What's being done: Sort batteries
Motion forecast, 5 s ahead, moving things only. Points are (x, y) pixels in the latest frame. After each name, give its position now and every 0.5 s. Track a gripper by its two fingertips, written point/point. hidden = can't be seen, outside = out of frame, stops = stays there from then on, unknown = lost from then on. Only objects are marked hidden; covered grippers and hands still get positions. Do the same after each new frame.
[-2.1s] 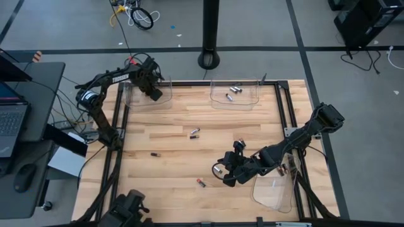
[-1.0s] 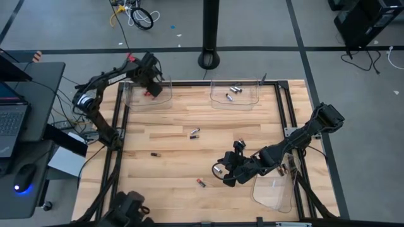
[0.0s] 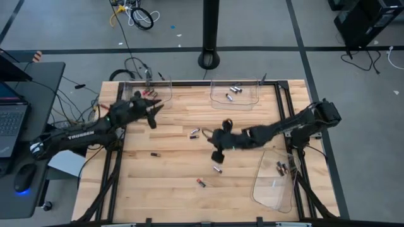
robot's left gripper: (162, 100)/(164, 105) (163, 108)/(165, 113) (163, 109)/(165, 114) (164, 109)/(165, 114) (166, 115)/(167, 120) stops
robot's right gripper: (208, 140)/(208, 140) (204, 124)/(204, 122) (199, 128)/(199, 124) (198, 133)/(197, 127) (197, 132)/(196, 126) (198, 131)/(198, 129) (199, 130)/(199, 128) (214, 92)/(215, 90) (225, 91)/(226, 90) (228, 94)/(229, 93) (228, 94)/(230, 93)

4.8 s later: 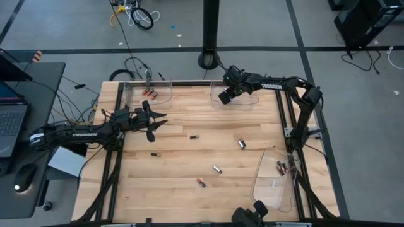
robot's left gripper: (167, 115)/(168, 120) (167, 115)/(168, 120) (167, 115)/(168, 120) (167, 115)/(168, 120) (167, 116)/(168, 121) (170, 130)/(170, 136) (176, 155)/(176, 156) (187, 174)/(186, 174) (195, 180)/(192, 184) (201, 177)/(196, 184) (204, 180)/(201, 184)
robot's right gripper: (228, 94)/(230, 93) (228, 94)/(230, 93) (232, 94)/(232, 93) (229, 123)/(229, 123) (233, 146)/(233, 145) (222, 158)/(222, 157) stops

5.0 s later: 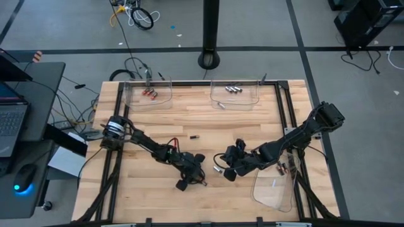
red and black battery: (203, 182) (193, 154) (183, 126) hidden hidden hidden hidden hidden hidden (158, 96) (158, 96)
robot's left gripper: (204, 180)/(201, 184) (201, 173)/(201, 175) (185, 130)/(185, 132) (165, 95)/(166, 96) (160, 93)/(161, 94) (162, 96)/(163, 97) (156, 89)/(161, 93) (164, 83)/(167, 87) (171, 100)/(172, 104) stops
robot's right gripper: (220, 158)/(220, 157) (220, 158)/(220, 158) (220, 158)/(220, 157) (220, 153)/(220, 152) (224, 142)/(224, 142) (224, 138)/(224, 137) (223, 137)/(224, 136) (233, 136)/(234, 135) (240, 138)/(242, 136) (242, 139)/(246, 136) (244, 142)/(248, 138)

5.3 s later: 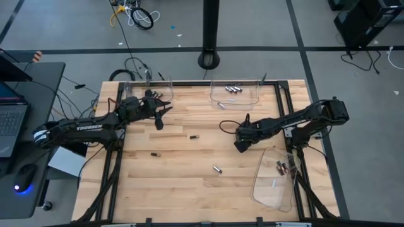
robot's left gripper: (171, 103)/(173, 107) (171, 103)/(173, 107) (171, 103)/(173, 107) (171, 104)/(173, 108) (171, 104)/(173, 108) (171, 104)/(173, 108) (172, 106)/(173, 110) (177, 127)/(177, 128) (182, 137)/(182, 137) (198, 157)/(198, 157) (211, 169)/(209, 173)
robot's right gripper: (245, 141)/(249, 138) (248, 138)/(249, 136) (239, 136)/(240, 134) (261, 173)/(262, 171) (272, 174)/(274, 173) (268, 175)/(270, 173) (272, 177)/(277, 172) (253, 156)/(254, 156) (230, 144)/(230, 144) (229, 142)/(229, 142) (234, 142)/(234, 141)

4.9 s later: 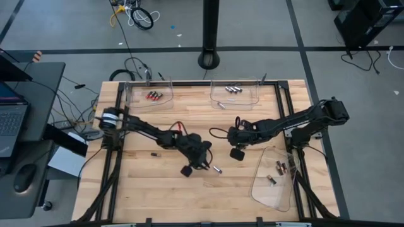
silver battery: (217, 170) (219, 170) (220, 169) (219, 170) (219, 171) (219, 170) (218, 170) (218, 149) hidden hidden hidden
robot's left gripper: (209, 168)/(208, 170) (217, 166)/(214, 172) (221, 168)/(218, 175) (214, 166)/(213, 168) (196, 152)/(196, 152) (191, 149)/(191, 149) (191, 147)/(191, 147) (190, 140)/(190, 140) (189, 135)/(189, 135) stops
robot's right gripper: (233, 142)/(233, 142) (235, 140)/(235, 140) (235, 142)/(235, 142) (228, 157)/(228, 155) (219, 172)/(218, 166) (222, 172)/(220, 164) (222, 171)/(221, 167) (221, 158)/(221, 156) (228, 100)/(229, 98) (224, 96)/(225, 95) (223, 97)/(225, 96)

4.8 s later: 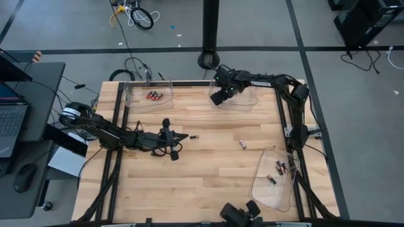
black and copper battery: (271, 180) (272, 178) (274, 175) (276, 172) (278, 168) stops
black and copper battery: (155, 154) (155, 154) (155, 154) (155, 154) (155, 154) hidden hidden hidden hidden (186, 148) (200, 146)
robot's left gripper: (188, 135)/(189, 135) (189, 135)/(189, 135) (189, 135)/(189, 135) (189, 135)/(189, 135) (184, 141)/(184, 142) (158, 150)/(158, 150) (156, 149)/(155, 156) (158, 152)/(157, 159) (162, 155)/(161, 156) (188, 144)/(188, 146) (201, 145)/(201, 147)
robot's right gripper: (223, 97)/(224, 97) (226, 94)/(227, 93) (229, 94)/(230, 93) (230, 96)/(233, 95) (231, 91)/(233, 90) (223, 116)/(223, 115) (223, 129)/(223, 129) (222, 129)/(223, 129) (229, 132)/(229, 132) (226, 146)/(226, 145) (214, 144)/(215, 140)

